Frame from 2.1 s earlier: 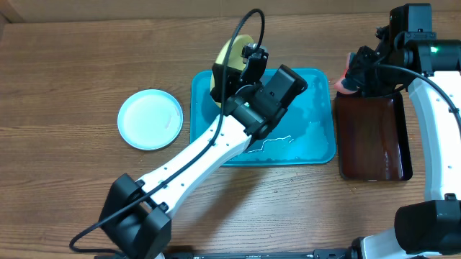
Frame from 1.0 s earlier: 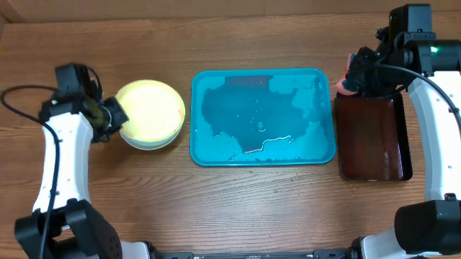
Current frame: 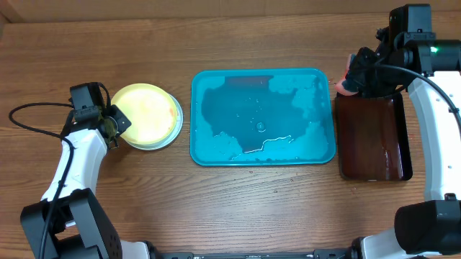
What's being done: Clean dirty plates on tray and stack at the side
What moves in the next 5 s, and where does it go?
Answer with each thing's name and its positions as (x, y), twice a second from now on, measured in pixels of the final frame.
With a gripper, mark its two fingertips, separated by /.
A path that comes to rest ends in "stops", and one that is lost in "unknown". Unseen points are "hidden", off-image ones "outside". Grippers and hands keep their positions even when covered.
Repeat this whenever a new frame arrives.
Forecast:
red and green sponge: (347, 77) (348, 79) (355, 90) (368, 93) (371, 113) (364, 130) stops
robot's left gripper: (112, 127)/(116, 124) (133, 125)/(140, 121) (173, 93)/(183, 91) (207, 93)/(217, 94) (206, 89)/(219, 89) (205, 90)/(219, 91) (193, 79)/(229, 81) (181, 71)/(220, 72) stops
robot's right gripper: (346, 84)/(346, 84) (346, 85)/(347, 85) (355, 92)/(355, 92) (365, 93)/(365, 93) (371, 119)/(371, 119) (357, 136)/(368, 137) (350, 104)/(387, 110) (390, 79)/(443, 86) (393, 98)/(448, 106) (380, 96)/(435, 95) (344, 140)/(388, 134)

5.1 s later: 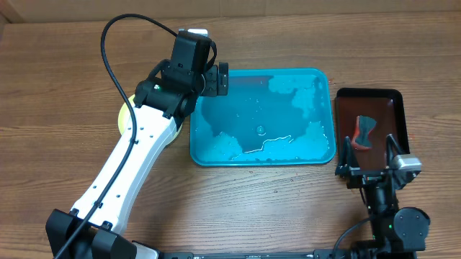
robot's left gripper: (180, 71)/(219, 72) (180, 71)/(219, 72) (180, 71)/(219, 72) (180, 71)/(219, 72) (176, 70)/(215, 72) (134, 94)/(174, 92) (111, 145)/(152, 140) (121, 153)/(161, 153) stops
robot's right gripper: (338, 143)/(381, 136) (330, 146)/(371, 138) (326, 151)/(365, 144) stops

